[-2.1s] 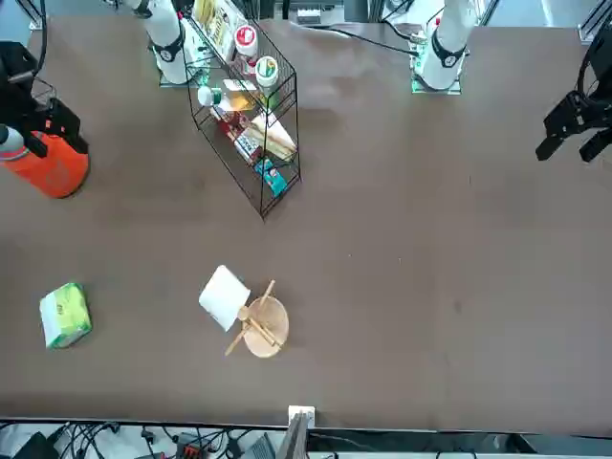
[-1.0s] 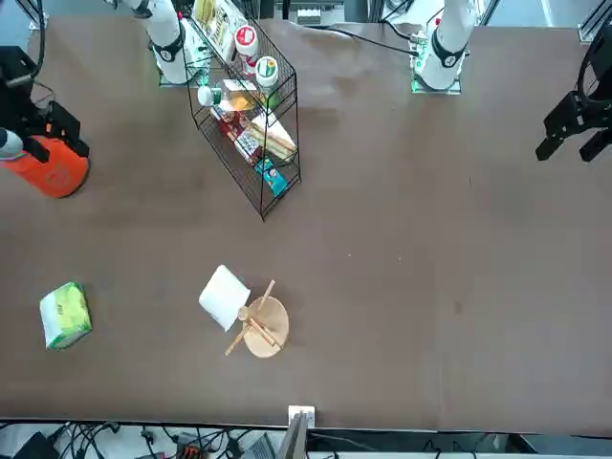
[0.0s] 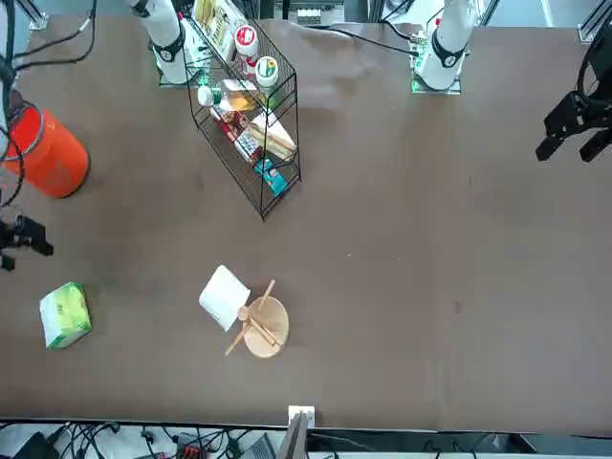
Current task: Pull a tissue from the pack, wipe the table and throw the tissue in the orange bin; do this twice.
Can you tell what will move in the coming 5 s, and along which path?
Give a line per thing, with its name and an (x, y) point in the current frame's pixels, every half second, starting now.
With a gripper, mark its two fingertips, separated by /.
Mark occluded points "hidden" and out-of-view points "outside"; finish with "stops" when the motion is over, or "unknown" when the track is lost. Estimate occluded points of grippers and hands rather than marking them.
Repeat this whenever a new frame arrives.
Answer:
left gripper: (51, 252)/(11, 268) (42, 281)/(5, 301) (39, 296)/(4, 318) (45, 301)/(11, 323) (51, 306)/(19, 327) (54, 310)/(25, 329) (56, 312)/(30, 330) (57, 314)/(35, 331) (58, 314)/(41, 328) (58, 314)/(47, 326) (58, 315)/(52, 324)

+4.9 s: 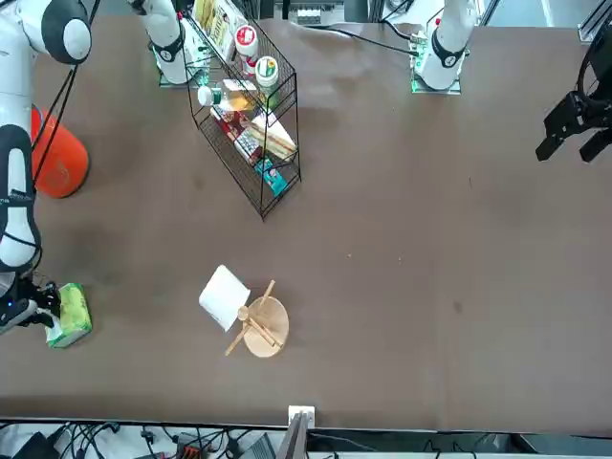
white tissue: (53, 318) (52, 317) (51, 315) (45, 309) (36, 299) (46, 274) (88, 245) (124, 233) (155, 229) (181, 218) (190, 197)
left gripper: (58, 315)/(52, 324) (57, 317)/(52, 323) (56, 314)/(54, 317) (50, 305)/(47, 309) (40, 293)/(37, 297) (51, 270)/(49, 274) (92, 242)/(90, 247) (127, 230)/(126, 235) (162, 229)/(160, 233) (189, 216)/(187, 220) (197, 196)/(195, 200)

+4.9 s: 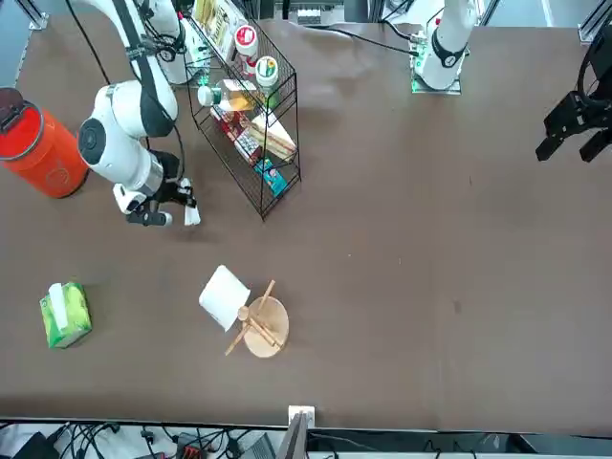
white tissue: (189, 204) (192, 179) (193, 175) (194, 171) (194, 172) (193, 172) (193, 173) (193, 170) stops
left gripper: (196, 202)/(194, 206) (198, 179)/(196, 183) (195, 175)/(193, 179) (192, 171)/(190, 175) (192, 171)/(189, 175) (191, 171)/(188, 175) (190, 171)/(187, 175) (194, 168)/(191, 172) (204, 165)/(201, 169) stops

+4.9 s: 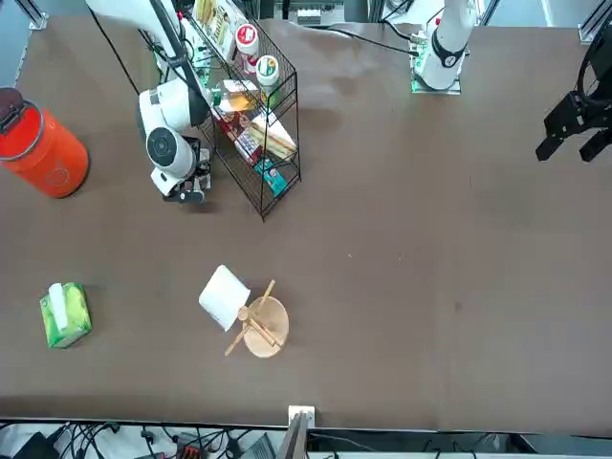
white tissue: (198, 169) (197, 170) (197, 171) (196, 171) (196, 172) (196, 173) (196, 174) (191, 176) (174, 176) (135, 159) (84, 148)
left gripper: (206, 168)/(203, 172) (206, 171)/(203, 175) (206, 174)/(203, 178) (205, 176)/(202, 180) (204, 177)/(201, 181) (203, 178)/(199, 181) (202, 179)/(198, 182) (194, 180)/(190, 183) (169, 177)/(166, 181) (130, 161)/(127, 164) (73, 153)/(70, 157)

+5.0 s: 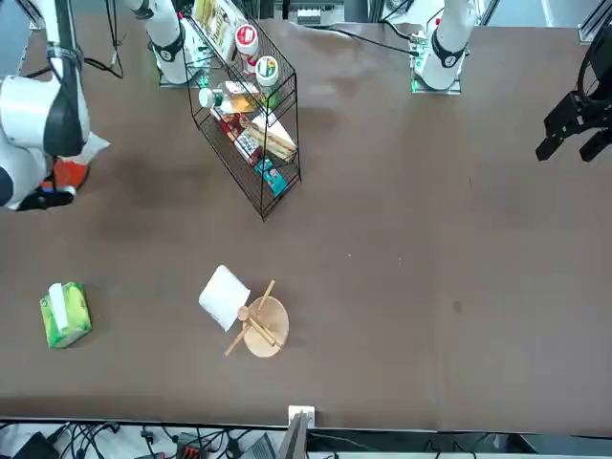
white tissue: (84, 148) (59, 137) (33, 125) hidden hidden hidden hidden hidden hidden hidden hidden
left gripper: (73, 153)/(70, 157) (48, 142)/(45, 146) (23, 132)/(20, 136) (22, 131)/(19, 135) (27, 132)/(21, 137) (29, 129)/(14, 137) (31, 127)/(11, 139) (27, 126)/(4, 139) (33, 168)/(15, 181) (46, 224)/(33, 238) (58, 272)/(49, 287)

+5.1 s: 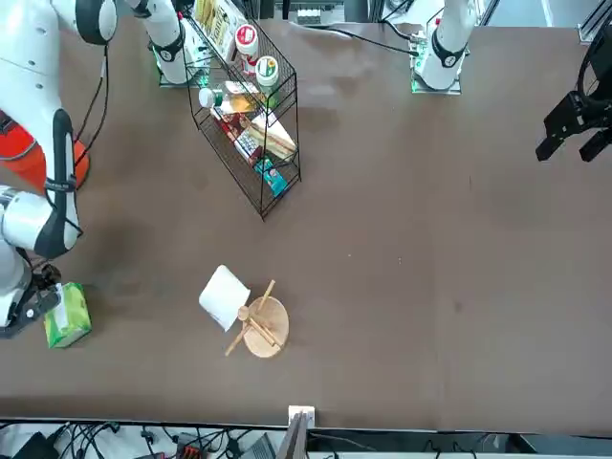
white tissue: (58, 306) (58, 306) (58, 306) (57, 306) (56, 307) (48, 308) (39, 289) (76, 243) (112, 210) (151, 198) (180, 196)
left gripper: (61, 276)/(53, 295) (68, 281)/(55, 296) (75, 285)/(57, 297) (67, 289)/(60, 295) (65, 289)/(61, 293) (52, 284)/(49, 288) (32, 269)/(30, 273) (77, 232)/(76, 237) (115, 207)/(114, 211) (145, 196)/(143, 201) (172, 193)/(170, 197)

